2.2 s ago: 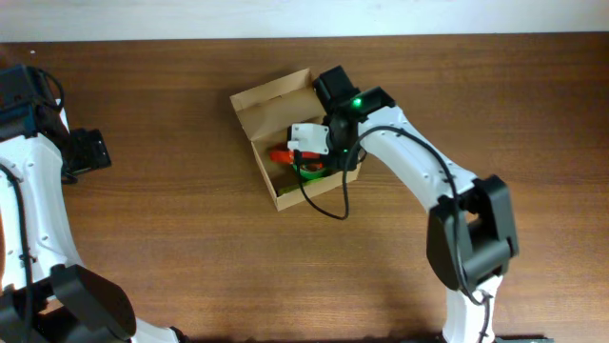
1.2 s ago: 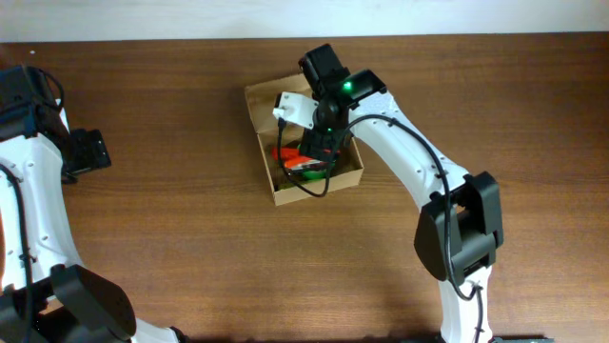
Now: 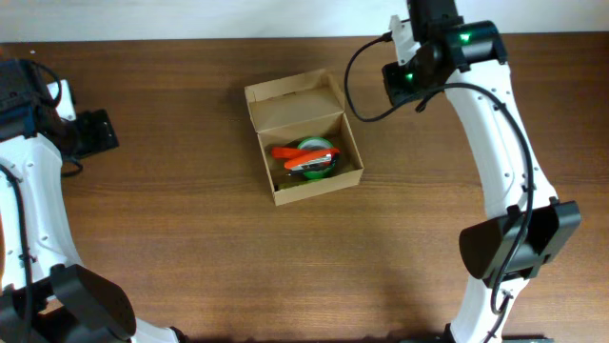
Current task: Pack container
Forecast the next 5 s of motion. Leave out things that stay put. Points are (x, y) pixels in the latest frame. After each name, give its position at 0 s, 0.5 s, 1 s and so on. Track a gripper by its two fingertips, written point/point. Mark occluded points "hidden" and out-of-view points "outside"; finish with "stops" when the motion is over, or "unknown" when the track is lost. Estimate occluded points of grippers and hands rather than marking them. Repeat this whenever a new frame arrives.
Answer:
cardboard box with hinged lid: (304, 137) (304, 137) (304, 137) (308, 137) (317, 140) (322, 142) (323, 142) (323, 142) (323, 142) (324, 139) (325, 135)
orange stapler: (311, 161) (311, 161) (311, 161) (314, 162) (320, 165) stops
green tape roll: (315, 158) (315, 158) (315, 158) (318, 159) (325, 163) (328, 165) stops
robot's left gripper: (75, 148)/(111, 135) (165, 94)/(165, 94) (216, 119)/(216, 119) (267, 130)/(267, 130) (279, 131)/(279, 131) (275, 115)/(275, 115) (271, 113)/(271, 113) (272, 114)/(272, 114) (279, 121)/(279, 121) (287, 105)/(287, 105) (288, 75)/(288, 75)
robot's right gripper: (398, 89)/(399, 89) (416, 84)/(416, 84) (395, 108)/(395, 108) (394, 114)/(394, 114) (381, 116)/(381, 116) (377, 120)/(377, 120) (362, 122)/(362, 122) (384, 105)/(384, 105) (371, 118)/(371, 118) (355, 113)/(355, 113) (356, 89)/(356, 89)

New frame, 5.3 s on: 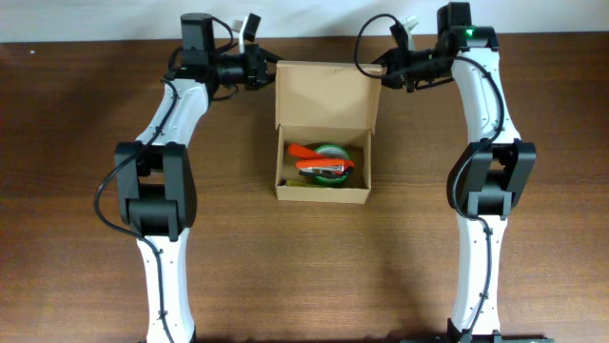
cardboard box with hinged lid: (326, 132) (326, 153) (323, 163) stops
robot's left gripper: (296, 66)/(296, 66) (304, 92)/(304, 92) (318, 131)/(318, 131) (295, 148)/(295, 148) (293, 139)/(293, 139) (289, 152)/(289, 152) (286, 164)/(286, 164) (285, 169)/(285, 169) (271, 112)/(272, 112) (128, 66)/(141, 67) (52, 81)/(114, 74)
robot's right gripper: (360, 73)/(360, 73) (372, 81)/(372, 81) (363, 104)/(363, 104) (369, 125)/(369, 125) (387, 162)/(387, 162) (374, 166)/(374, 166) (367, 174)/(367, 174) (364, 175)/(364, 175) (383, 118)/(383, 118) (467, 81)/(469, 81) (469, 77)/(518, 86)

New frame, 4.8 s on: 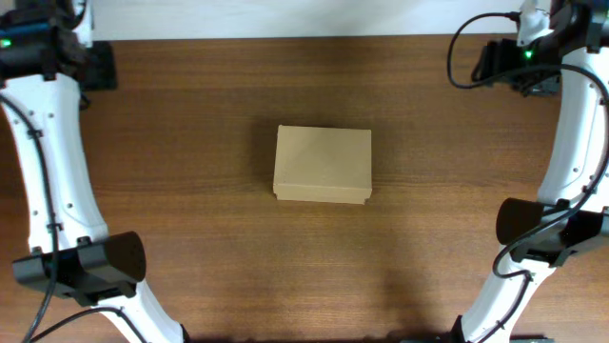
robot's left gripper: (69, 77)/(108, 74) (53, 80)/(114, 73) (53, 80)/(114, 73) (53, 80)/(114, 74) (54, 80)/(115, 73) (54, 81)/(115, 74) (54, 81)/(115, 74) (54, 81)/(115, 74) (54, 81)/(115, 74) (54, 81)/(115, 74) (61, 3)/(133, 2)
robot's right gripper: (469, 77)/(516, 86) (469, 77)/(518, 86) (469, 77)/(518, 86) (483, 26)/(538, 30) (505, 37)/(587, 26) (452, 178)/(514, 169) (434, 202)/(488, 195) (425, 207)/(475, 200) stops

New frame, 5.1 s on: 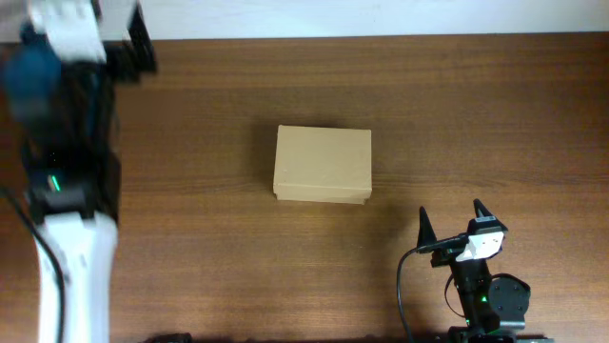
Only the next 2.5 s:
robot's left gripper: (71, 25)/(142, 25) (131, 184)/(187, 183) (149, 207)/(203, 209) (156, 214)/(208, 216) stops

